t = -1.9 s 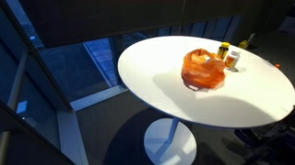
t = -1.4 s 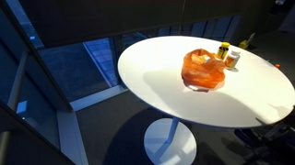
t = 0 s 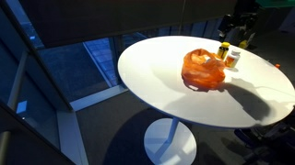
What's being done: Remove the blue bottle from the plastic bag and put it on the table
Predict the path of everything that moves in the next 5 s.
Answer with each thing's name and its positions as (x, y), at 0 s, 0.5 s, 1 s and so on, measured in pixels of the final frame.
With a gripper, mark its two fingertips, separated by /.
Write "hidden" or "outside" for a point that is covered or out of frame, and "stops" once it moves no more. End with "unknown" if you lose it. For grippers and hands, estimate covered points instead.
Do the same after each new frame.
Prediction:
gripper: (238, 41)/(221, 42) (235, 44)/(218, 45) (238, 45)/(220, 47) (235, 51)/(217, 52) (229, 53)/(211, 52) (224, 56)/(206, 54) (219, 60)/(202, 57) (220, 62)/(203, 59) (221, 61)/(204, 59) (221, 63)/(203, 60) (223, 65)/(205, 61)

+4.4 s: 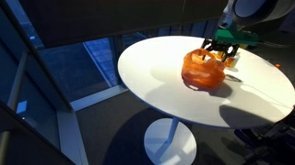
blue bottle: (210, 64) (211, 64) (212, 64) (212, 64) (212, 64) hidden hidden (211, 57) (213, 53) (221, 47) (237, 50)
gripper: (221, 63)/(203, 60) (223, 65)/(205, 61) (224, 65)/(206, 62) (223, 65)/(205, 61) (224, 65)/(206, 60) (223, 66)/(206, 62) (220, 68)/(208, 64) (218, 63)/(206, 60) (218, 53)/(205, 50) (226, 49)/(213, 46) (243, 50)/(228, 48)

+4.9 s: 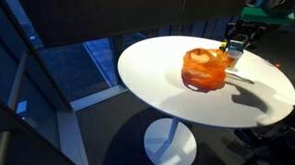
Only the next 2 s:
blue bottle: (235, 49) (250, 57) (248, 68) (245, 77) (244, 78)
gripper: (240, 50)/(226, 47) (254, 56)/(239, 54) (253, 66)/(238, 65) (249, 74)/(233, 74) (249, 64)/(229, 64)

